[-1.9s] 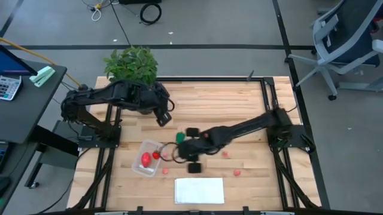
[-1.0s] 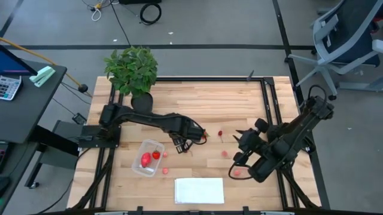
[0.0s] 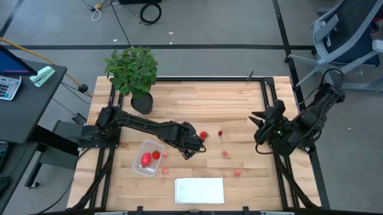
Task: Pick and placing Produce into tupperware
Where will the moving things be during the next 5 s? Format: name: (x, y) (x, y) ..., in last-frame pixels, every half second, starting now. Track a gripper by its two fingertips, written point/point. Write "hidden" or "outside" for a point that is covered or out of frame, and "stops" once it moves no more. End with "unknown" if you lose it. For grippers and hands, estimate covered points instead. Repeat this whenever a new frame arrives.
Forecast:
robot's left gripper: (180, 138)/(184, 143) (171, 135)/(176, 139) (178, 134)/(183, 139) (177, 131)/(182, 135) (172, 132)/(177, 135) (175, 133)/(179, 136) (176, 133)/(181, 137) (175, 135)/(184, 142) (175, 134)/(184, 143) (176, 133)/(186, 141) (178, 132)/(186, 139)

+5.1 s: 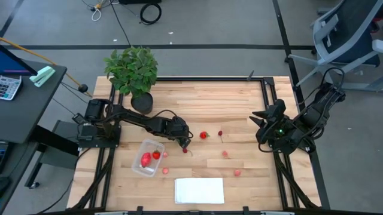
robot's left gripper: (178, 132)/(186, 139) (178, 132)/(184, 137) (168, 132)/(174, 137) (150, 145)/(157, 149) (145, 149)/(155, 156) (153, 147)/(163, 157) (171, 143)/(177, 156) (180, 143)/(183, 157) (181, 143)/(185, 156) (179, 137)/(184, 150) (181, 135)/(184, 149)
robot's right gripper: (249, 117)/(252, 113) (249, 117)/(252, 113) (249, 117)/(252, 113) (249, 118)/(251, 114) (249, 118)/(251, 114) (249, 118)/(251, 114) (249, 118)/(251, 114) (249, 118)/(251, 114) (248, 116)/(251, 112) (245, 131)/(247, 127) (239, 167)/(239, 161)

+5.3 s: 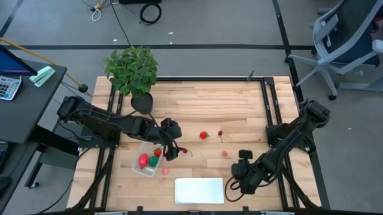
small pink fruit: hidden hidden hidden hidden hidden (174, 146) (150, 152) hidden (148, 150) stops
robot's left gripper: (181, 135)/(184, 149) (181, 135)/(184, 149) (181, 135)/(184, 149) (181, 135)/(184, 150) (178, 133)/(182, 147) (162, 115)/(163, 129) (157, 107)/(159, 121) stops
robot's right gripper: (236, 179)/(236, 170) (237, 182)/(236, 173) (241, 180)/(240, 170) (242, 179)/(241, 172) (219, 165)/(220, 163) (172, 147)/(172, 145) (148, 155)/(148, 153) (150, 154)/(149, 147) (187, 150)/(186, 144) stops

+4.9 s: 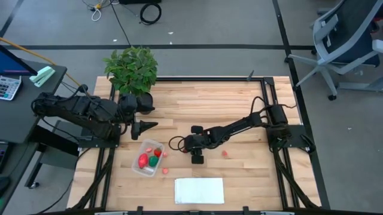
dark red cherry: (185, 150) (185, 150) (185, 150) (185, 150) (185, 150) (185, 150) (185, 150) (185, 150) (184, 150) (175, 150) (156, 154)
robot's right gripper: (189, 150)/(189, 144) (188, 148)/(189, 142) (189, 150)/(191, 144) (189, 151)/(191, 145) (188, 155)/(189, 149) (189, 153)/(190, 147) (188, 153)/(190, 147) (188, 154)/(190, 148) (188, 153)/(189, 148) (176, 153)/(176, 153) (157, 157)/(157, 156)

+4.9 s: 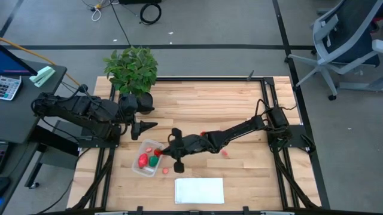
dark red cherry: (159, 152) (144, 161) (146, 165) (147, 169) stops
dark red cherry: hidden (220, 133) hidden hidden hidden hidden (220, 133) (220, 133) (220, 133) (210, 133) (188, 141)
robot's right gripper: (159, 154)/(159, 154) (145, 162)/(145, 162) (148, 156)/(148, 152) (182, 146)/(182, 140) (210, 125)/(212, 120) (227, 132)/(231, 129) (223, 140)/(226, 135) (218, 142)/(222, 136) (219, 141)/(222, 136) (218, 138)/(219, 138) (194, 140)/(194, 140)

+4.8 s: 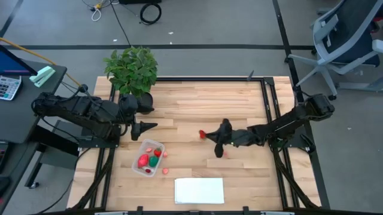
dark red cherry: (202, 133) (167, 153) (145, 157) (147, 156) (149, 155) stops
robot's right gripper: (205, 136)/(205, 135) (171, 154)/(171, 154) (148, 158)/(147, 157) (150, 154)/(150, 151) (162, 160)/(161, 153) (196, 156)/(195, 150) (199, 141)/(201, 135) (198, 142)/(199, 137) (197, 142)/(198, 136) (200, 139)/(201, 135) (195, 137)/(195, 137)

